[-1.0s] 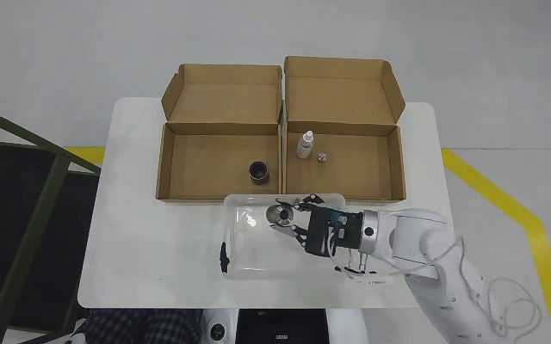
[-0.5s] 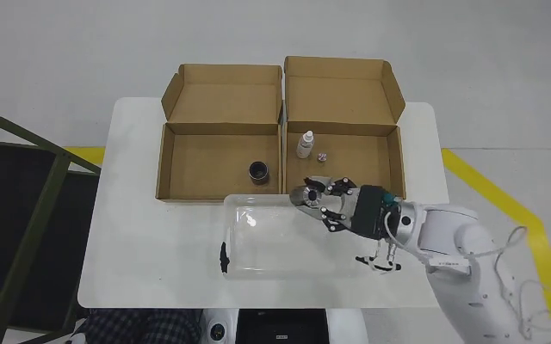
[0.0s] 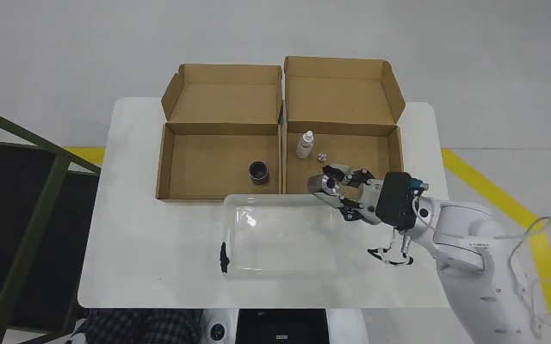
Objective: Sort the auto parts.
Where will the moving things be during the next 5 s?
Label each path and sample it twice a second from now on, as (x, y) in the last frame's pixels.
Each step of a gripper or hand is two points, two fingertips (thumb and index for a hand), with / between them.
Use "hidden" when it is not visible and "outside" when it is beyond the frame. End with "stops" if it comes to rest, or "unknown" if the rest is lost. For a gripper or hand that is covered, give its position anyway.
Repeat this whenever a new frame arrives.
silver metal socket: (323, 184) (313, 187) (288, 178) (264, 169) (251, 161) (255, 155) (258, 149) hidden hidden hidden hidden
white handheld controller: (77, 341) (77, 341) (72, 337) (67, 332) (66, 328) (72, 326) (78, 324) (80, 321) (80, 320) (80, 321) (64, 328)
human hand: outside outside outside outside (86, 316)/(45, 336) (92, 314)/(51, 332) (98, 311)/(57, 328) (100, 309)/(60, 323) (100, 309)/(61, 322) (100, 309)/(62, 322) (84, 316)/(44, 333)
robot's right gripper: (314, 192)/(321, 172) (304, 194)/(310, 175) (268, 197)/(274, 178) (247, 177)/(253, 160) (239, 163)/(244, 147) (238, 158)/(243, 142) (247, 149)/(254, 136) (246, 149)/(254, 137) (249, 150)/(258, 139) (249, 151)/(257, 140) (241, 153)/(255, 133)

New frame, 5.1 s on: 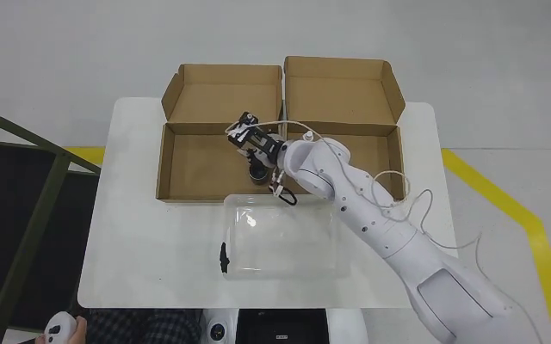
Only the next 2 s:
white handheld controller: (59, 330) (69, 342) (76, 341) stops
robot's right gripper: (238, 153)/(252, 132) (231, 171)/(249, 138) (276, 205)/(312, 151) (323, 214)/(365, 167) (363, 222)/(412, 184)

